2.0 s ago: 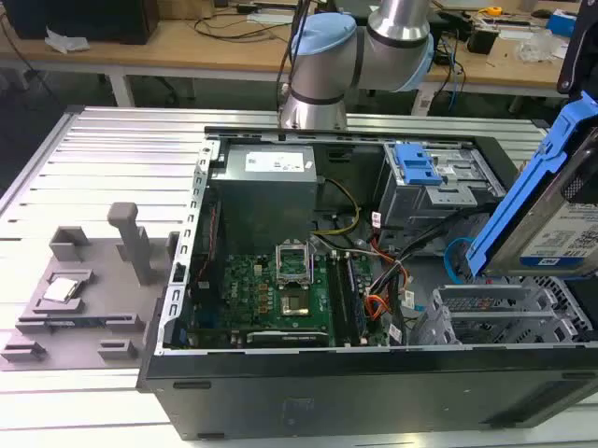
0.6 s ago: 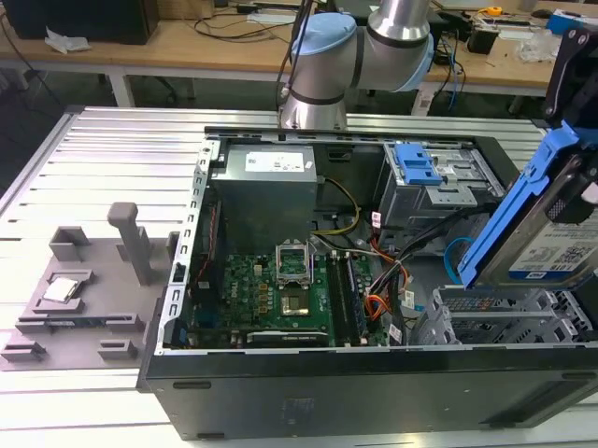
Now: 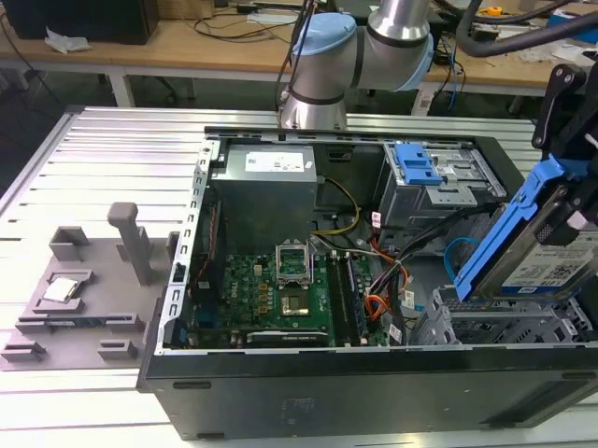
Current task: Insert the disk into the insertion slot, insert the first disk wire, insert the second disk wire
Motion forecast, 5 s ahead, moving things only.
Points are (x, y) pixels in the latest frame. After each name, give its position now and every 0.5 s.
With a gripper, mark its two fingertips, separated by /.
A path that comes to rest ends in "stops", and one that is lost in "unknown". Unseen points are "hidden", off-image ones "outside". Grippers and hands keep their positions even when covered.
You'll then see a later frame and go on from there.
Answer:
hard disk in blue caddy: (549, 235) (544, 241) (538, 246) (535, 250) (530, 256) (522, 264) (511, 279) (500, 294) (489, 309) (484, 315) (484, 315)
gripper: (529, 211)/(546, 236) (522, 217)/(537, 242) (515, 219)/(530, 244) (512, 223)/(527, 247) (506, 231)/(520, 256) (500, 240)/(512, 265) (496, 245)/(508, 270) (494, 242)/(511, 273) (496, 246)/(508, 269) (502, 257)/(502, 258) (501, 257)/(502, 258)

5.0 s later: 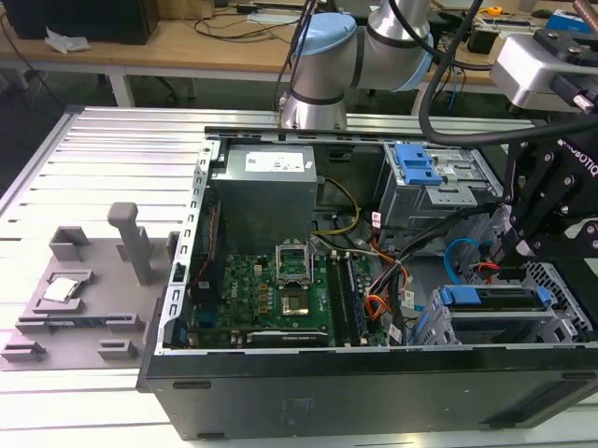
gripper: (501, 257)/(502, 258) (526, 255)/(526, 256) (526, 249)/(526, 249) (521, 256)/(521, 257) (517, 261)/(517, 262) (514, 257)/(520, 267) (508, 256)/(517, 272) (503, 261)/(511, 278) (503, 263)/(511, 279) (505, 268)/(508, 274) (505, 268)/(508, 274)

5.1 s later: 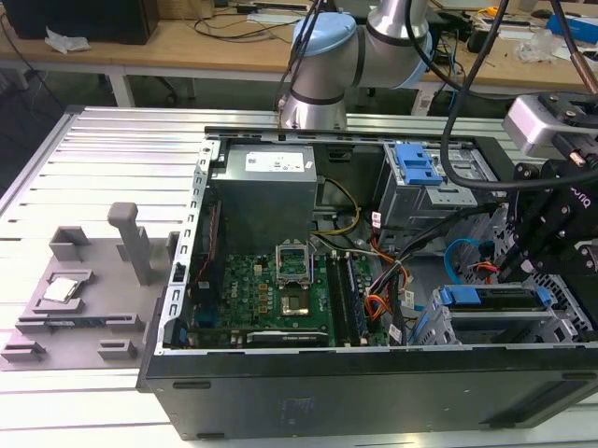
gripper: (505, 268)/(508, 274) (513, 276)/(516, 281) (512, 279)/(514, 284) (510, 280)/(513, 285) (512, 282)/(514, 287) (512, 283)/(514, 288) (510, 280)/(516, 291) (519, 269)/(525, 281) (526, 260)/(533, 271) (531, 261)/(532, 261) (530, 264)/(530, 264)

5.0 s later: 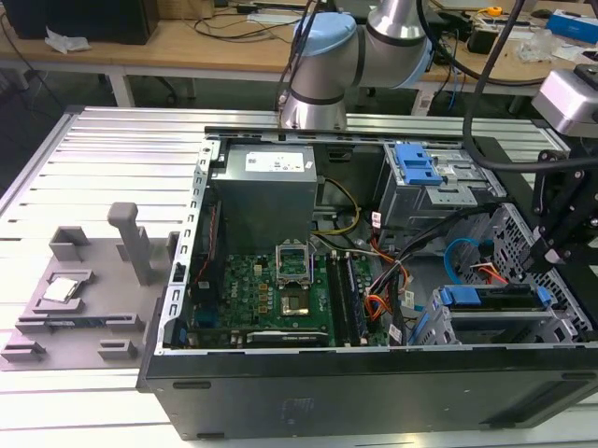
gripper: (530, 264)/(530, 264) (530, 264)/(530, 265) (528, 262)/(531, 267) (524, 256)/(534, 273) (516, 246)/(526, 262) (500, 236)/(508, 252) (484, 233)/(492, 248) (478, 234)/(487, 249) (475, 237)/(485, 252) stops

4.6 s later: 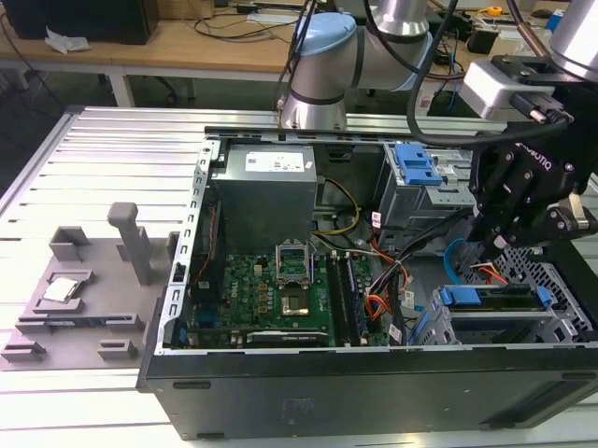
blue SATA data cable: (464, 256) (465, 254) (465, 255) (466, 258) (467, 262) (470, 263) (472, 265) stops
gripper: (472, 238)/(482, 253) (475, 243)/(479, 248) (476, 243)/(479, 248) (481, 254)/(484, 259) (482, 261)/(485, 266) (485, 265)/(488, 270) (490, 267)/(492, 272) (493, 272)/(495, 277) (493, 276)/(496, 281) stops

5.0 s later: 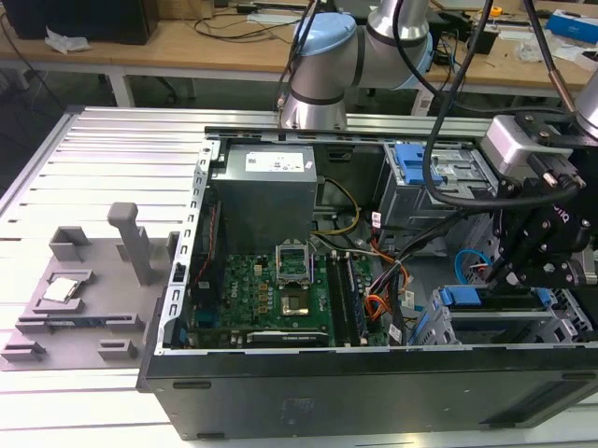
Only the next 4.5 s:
gripper: (493, 280)/(495, 285) (495, 283)/(497, 288) (495, 285)/(498, 290) (495, 285)/(498, 291) (495, 280)/(501, 292) (504, 269)/(510, 280) (511, 269)/(512, 269) (515, 264)/(515, 265) stops

